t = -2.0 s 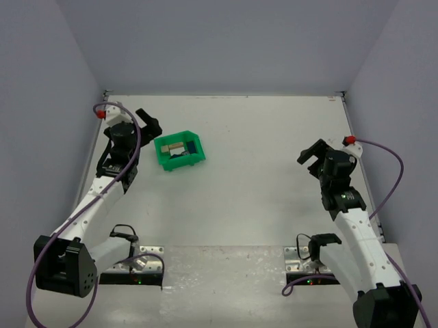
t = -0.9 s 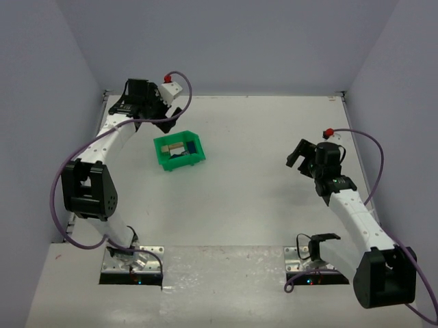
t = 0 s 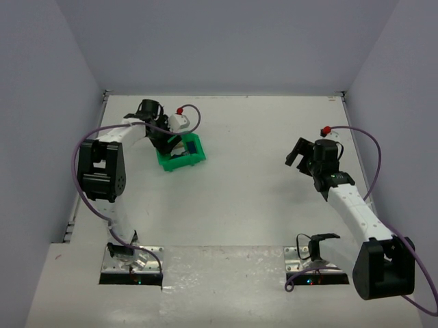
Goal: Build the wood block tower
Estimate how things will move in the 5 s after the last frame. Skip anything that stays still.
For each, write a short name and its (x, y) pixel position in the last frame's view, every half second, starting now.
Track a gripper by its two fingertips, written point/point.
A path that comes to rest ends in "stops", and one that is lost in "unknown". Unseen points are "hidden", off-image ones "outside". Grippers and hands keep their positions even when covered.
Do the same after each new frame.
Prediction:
green plastic bin: (180, 151) (182, 157) (202, 141) (182, 150) (152, 145) (152, 150) (167, 158) (175, 146) (182, 121) (189, 97) (182, 107)
long natural wood block: (176, 146) (177, 152) (197, 139) hidden hidden hidden hidden hidden hidden (216, 180) (216, 180)
blue rectangular block: (192, 147) (193, 154) (213, 139) (204, 153) hidden hidden hidden hidden hidden (189, 179) (189, 179)
blue triangular block: (176, 156) (179, 163) (196, 151) (188, 157) hidden hidden hidden hidden hidden (179, 179) (179, 179)
flat white block: (177, 152) (179, 158) (200, 143) (193, 151) hidden hidden hidden hidden hidden (200, 210) (200, 210)
natural wood cube: hidden (168, 162) (185, 146) hidden hidden (211, 189) hidden hidden hidden (227, 192) (227, 192)
dark grey cube: (185, 154) (188, 161) (207, 148) (198, 157) hidden hidden (172, 218) (168, 240) stops
robot's left gripper: (164, 140)/(170, 151) (164, 148)/(165, 150) (181, 128)/(181, 130) (168, 127)/(168, 129) (154, 129)/(152, 130) (163, 137)/(162, 139) (185, 151)/(183, 152) (191, 146)/(189, 147) (184, 107)/(184, 109) (165, 98)/(166, 99) (158, 107)/(160, 108)
robot's right gripper: (288, 156)/(308, 166) (289, 155)/(309, 165) (290, 156)/(310, 166) (290, 158)/(309, 168) (289, 160)/(308, 169) (289, 160)/(309, 170) (288, 164)/(308, 174) stops

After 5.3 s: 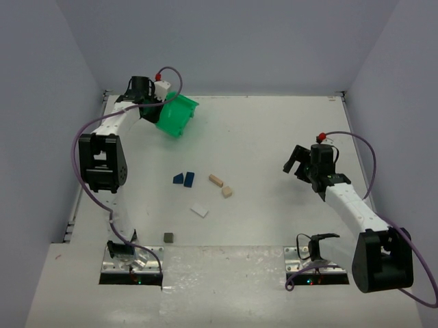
green plastic bin: (177, 115) (174, 123) (172, 128) stops
long natural wood block: (216, 180) (216, 180) (216, 180) (216, 180) (216, 180) (216, 180) (219, 178) (228, 170) (253, 170) (278, 171) (276, 172)
robot's left gripper: (156, 117)/(158, 118) (155, 123)/(157, 125) (147, 118)/(164, 128) (147, 78)/(171, 89) (154, 127)/(176, 123) (144, 132)/(165, 123) stops
robot's right gripper: (286, 165)/(305, 175) (287, 165)/(307, 176) (288, 165)/(308, 175) (278, 158)/(298, 164) (232, 170)/(250, 162) (210, 180)/(219, 171) (215, 180)/(217, 178) (231, 164)/(232, 164) (280, 165)/(282, 165) (279, 170)/(281, 169) (273, 171)/(278, 170)

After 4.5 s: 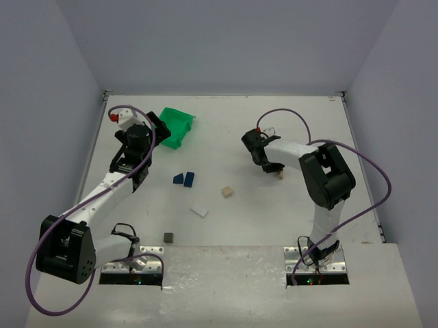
robot's left gripper: (141, 134)/(163, 123) (142, 134)/(163, 124) (143, 134)/(165, 124) (147, 134)/(169, 126) (148, 133)/(169, 124) (146, 134)/(168, 126) (146, 134)/(167, 126) (146, 134)/(167, 126) (150, 137)/(171, 129) stops
robot's right gripper: (279, 170)/(281, 169) (273, 171)/(277, 171) (265, 171)/(273, 170) (230, 163)/(251, 157) (189, 177)/(210, 174) (182, 174)/(204, 172) (187, 181)/(196, 180) (205, 178)/(211, 178) (256, 171)/(262, 172) (264, 172)/(270, 173) (263, 173)/(269, 174)

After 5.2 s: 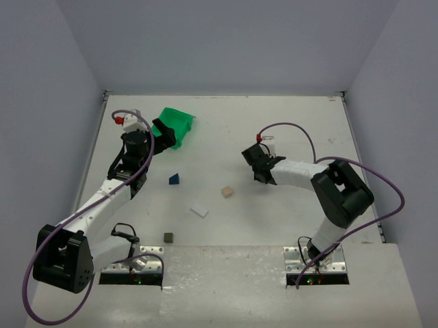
robot's right gripper: (263, 174)/(268, 174) (263, 174)/(268, 174) (262, 174)/(270, 175) (257, 169)/(276, 172) (260, 169)/(281, 173) (260, 173)/(279, 176) (263, 172)/(276, 175) (262, 172)/(279, 175) (262, 177)/(284, 180) (266, 185)/(288, 189) (266, 181)/(288, 185)

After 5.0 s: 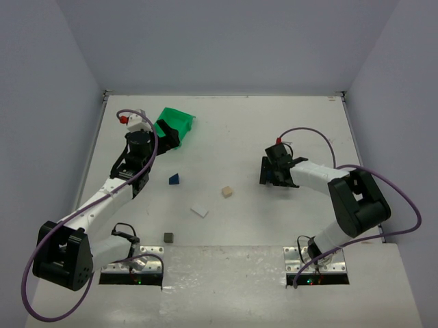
robot's right gripper: (266, 181)/(288, 185) (260, 179)/(282, 182) (262, 171)/(278, 175) (264, 171)/(278, 174) (264, 171)/(278, 174) (261, 173)/(282, 177) (266, 185)/(288, 189) (266, 184)/(288, 188) (266, 181)/(288, 185) stops

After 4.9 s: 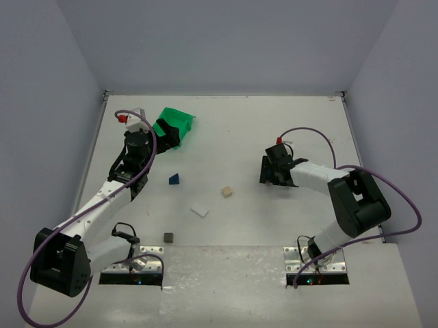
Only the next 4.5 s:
flat white block: (200, 210) (200, 210) (200, 210) (202, 204) (210, 171) (219, 138) (242, 129) (270, 156) (270, 166) (270, 170)
robot's right gripper: (266, 179)/(288, 183) (252, 182)/(274, 180) (214, 201)/(231, 185) (196, 216)/(208, 199) (198, 210)/(201, 205) (196, 178)/(198, 173) (250, 125)/(253, 120) (269, 161)/(271, 156) (270, 172)/(271, 168) (271, 174)/(272, 170)

